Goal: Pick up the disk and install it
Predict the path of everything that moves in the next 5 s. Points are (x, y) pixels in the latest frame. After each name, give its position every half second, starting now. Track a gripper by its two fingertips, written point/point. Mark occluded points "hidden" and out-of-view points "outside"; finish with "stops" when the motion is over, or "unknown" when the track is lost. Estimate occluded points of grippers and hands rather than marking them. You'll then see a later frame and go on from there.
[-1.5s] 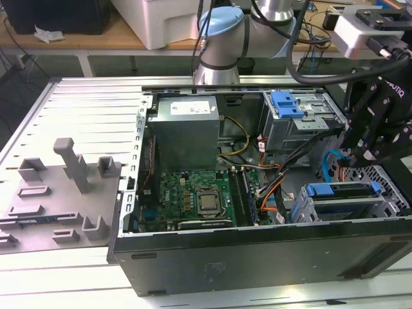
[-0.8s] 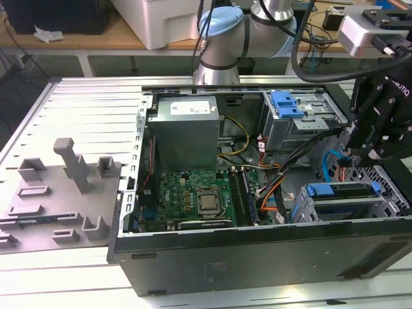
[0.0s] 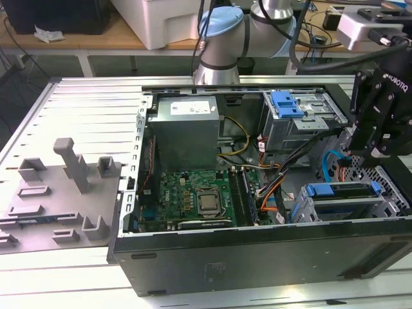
gripper: (356, 148)/(367, 163) (357, 147)/(369, 161) (359, 145)/(371, 158) (364, 144)/(376, 157) (371, 147)/(383, 160) (370, 145)/(383, 156) (366, 138)/(377, 149) (363, 134)/(374, 144) (364, 134)/(371, 141) (363, 135)/(370, 142) (362, 136)/(367, 142)

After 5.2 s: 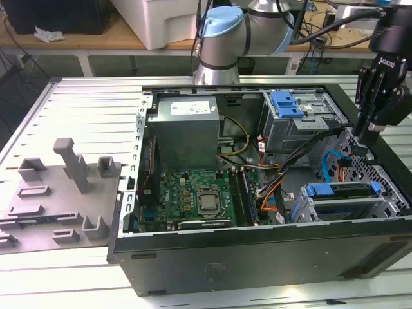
gripper: (361, 135)/(366, 141) (361, 135)/(366, 142) (361, 137)/(366, 144) (360, 138)/(364, 144) (359, 138)/(364, 143) (357, 138)/(362, 143) (356, 140)/(360, 145) (355, 142)/(360, 146) (357, 142)/(362, 147) (355, 144)/(361, 148) (359, 145)/(365, 149)

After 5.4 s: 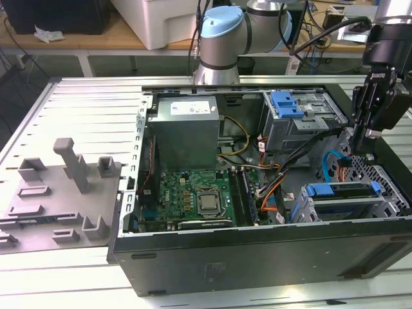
black SATA power connector: (359, 151) (359, 151) (359, 151) (359, 151) (359, 152) (358, 153) (357, 154) (357, 155) (357, 157) (357, 159) (357, 161)
gripper: (359, 146)/(365, 150) (358, 146)/(364, 149) (358, 146)/(364, 149) (358, 146)/(364, 150) (359, 148)/(361, 149) (358, 149)/(360, 150) (356, 148)/(357, 149) (354, 149)/(356, 150) (353, 150)/(355, 151) (356, 154)/(358, 155) (357, 156)/(359, 158)

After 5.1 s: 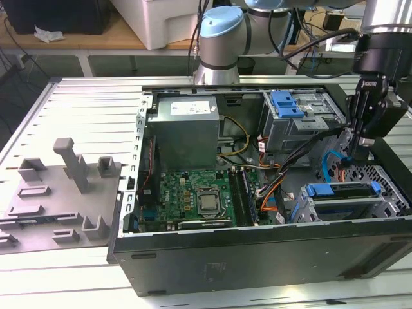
black SATA power connector: (357, 161) (356, 163) (356, 165) (355, 167) (354, 169) (354, 171) (355, 173) (355, 174) stops
gripper: (357, 156)/(359, 158) (358, 157)/(360, 158) (357, 158)/(359, 159) (355, 160)/(357, 162) (355, 163)/(357, 165) (355, 166)/(357, 168) (355, 167)/(358, 169) (356, 169)/(358, 171) stops

